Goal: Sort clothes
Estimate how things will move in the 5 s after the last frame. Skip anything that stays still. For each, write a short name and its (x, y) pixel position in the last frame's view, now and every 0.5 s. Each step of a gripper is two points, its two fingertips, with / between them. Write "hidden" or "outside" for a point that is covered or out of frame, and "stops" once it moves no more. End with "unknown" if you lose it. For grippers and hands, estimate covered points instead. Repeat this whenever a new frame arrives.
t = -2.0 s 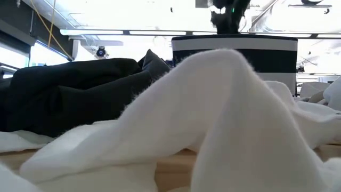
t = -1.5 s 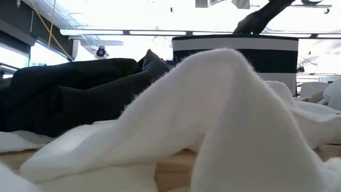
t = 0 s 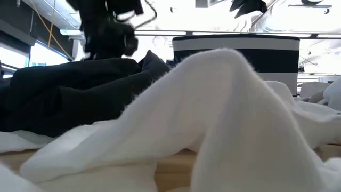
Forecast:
black garment: (80, 96) (75, 92) (71, 89) (67, 85) (61, 90) (59, 89) (85, 66) (147, 26) (161, 6) (194, 16) hidden
white socks with black lettering: (181, 131) (158, 132) (136, 133) (113, 134) stops
white cloth: (165, 125) (153, 125) (140, 124) (128, 124) stops
robot's left gripper: (106, 94)/(115, 87) (83, 132)/(86, 131) (77, 47)/(77, 46) (97, 54)/(101, 49) (64, 61)/(74, 53) (64, 104)/(65, 104) (97, 6)/(98, 6) outside outside outside outside
robot's right gripper: (231, 12)/(234, 18) (231, 12)/(235, 18) (225, 5)/(229, 11) (223, 3)/(227, 10) (226, 6)/(230, 13) (226, 6)/(230, 13) outside outside outside outside (219, 30)/(219, 31)

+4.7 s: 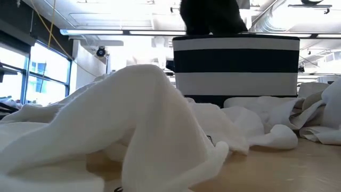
striped fabric bin: (236, 76) (236, 76) (242, 76) (244, 76) (244, 76) (244, 76) (247, 76) (249, 76) stops
robot's left gripper: outside outside outside outside outside outside (117, 14)/(126, 6) (111, 24)/(120, 16) (47, 48)/(63, 45) (6, 116)/(21, 116) (21, 113)/(21, 113)
robot's right gripper: outside (223, 62)/(223, 62) (242, 81)/(246, 82) (227, 34)/(233, 40) (230, 91)/(237, 94) (225, 58)/(231, 62) (226, 65)/(230, 70) (237, 85)/(244, 88) (227, 4)/(231, 11) (226, 4)/(230, 11) (224, 0)/(228, 9)

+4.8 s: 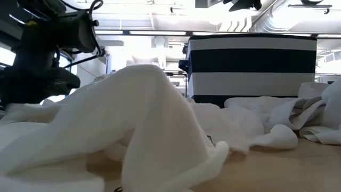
small white sock: (37, 111) (93, 65) (150, 20) (168, 7) (177, 3) (217, 32) hidden hidden hidden hidden hidden
white cloth: (128, 124) (128, 124) (128, 124) (128, 124) (128, 124) (128, 124) (128, 124) (128, 124) (128, 124) (100, 116) (95, 77)
white sock: (29, 115) (29, 115) (29, 115) (29, 115) (29, 115) (29, 115) (29, 115) (29, 115) (29, 115) (23, 114) (13, 108)
robot's left gripper: (10, 131)/(11, 131) (68, 50)/(68, 50) outside outside outside outside outside (121, 20)/(128, 12) (55, 62)/(65, 56) (43, 126)/(46, 125) (75, 31)/(75, 31)
robot's right gripper: (225, 3)/(229, 11) outside outside outside outside (214, 33)/(214, 33) (204, 60)/(208, 63) (212, 18)/(216, 26) (215, 15)/(219, 24) (215, 14)/(218, 24) outside/(204, 3)

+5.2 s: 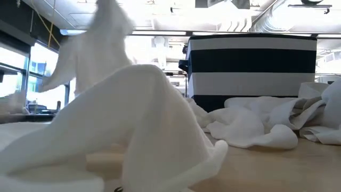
striped fabric bin: (251, 76) (251, 76) (251, 76) (251, 76) (251, 76) (253, 76) (258, 75) stops
white cloth: (96, 59) (136, 14) (146, 4) (165, 11) (213, 17) hidden hidden hidden hidden hidden hidden
white sock: (10, 106) (13, 117) (13, 119) (13, 119) (13, 119) (13, 119) (13, 119) (13, 119) (13, 119) (13, 119) (17, 119)
robot's left gripper: outside outside outside outside outside outside outside outside (105, 15)/(113, 8) (5, 75)/(23, 76) outside
robot's right gripper: outside outside outside outside outside (219, 78)/(219, 78) (234, 75)/(238, 77) (209, 51)/(213, 58) (226, 94)/(233, 98) (205, 22)/(209, 29) outside

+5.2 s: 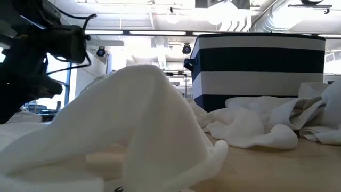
white socks with black lettering: (113, 134) (113, 134) (113, 134) (113, 134) (113, 134) (113, 134) (113, 134) (113, 134) (113, 134) (110, 140) (119, 111)
white sock: (19, 119) (90, 74) (153, 15) (169, 12) (190, 16) (213, 30) hidden hidden hidden hidden hidden
robot's left gripper: outside (111, 44)/(111, 44) outside outside outside outside outside outside (121, 9)/outside (83, 157)/(3, 164) (90, 110)/(89, 109)
robot's right gripper: outside outside outside outside outside (218, 51)/(218, 52) (230, 49)/(234, 52) outside outside outside outside

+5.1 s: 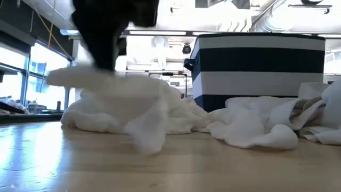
white socks with black lettering: (121, 104) (164, 12) (180, 2) (181, 3) (235, 23) hidden hidden hidden hidden hidden hidden
white sock: (250, 129) (250, 129) (250, 129) (250, 129) (250, 129) (250, 129) (250, 129) (250, 129) (251, 130) (248, 120) (231, 66)
robot's left gripper: (107, 81)/(107, 80) outside outside outside outside outside outside outside outside outside outside
robot's right gripper: outside outside outside outside (227, 23)/(228, 23) (245, 77)/(246, 77) (240, 46)/(245, 49) outside (259, 25)/(243, 40) (252, 125)/(238, 126) (229, 57)/(229, 57)

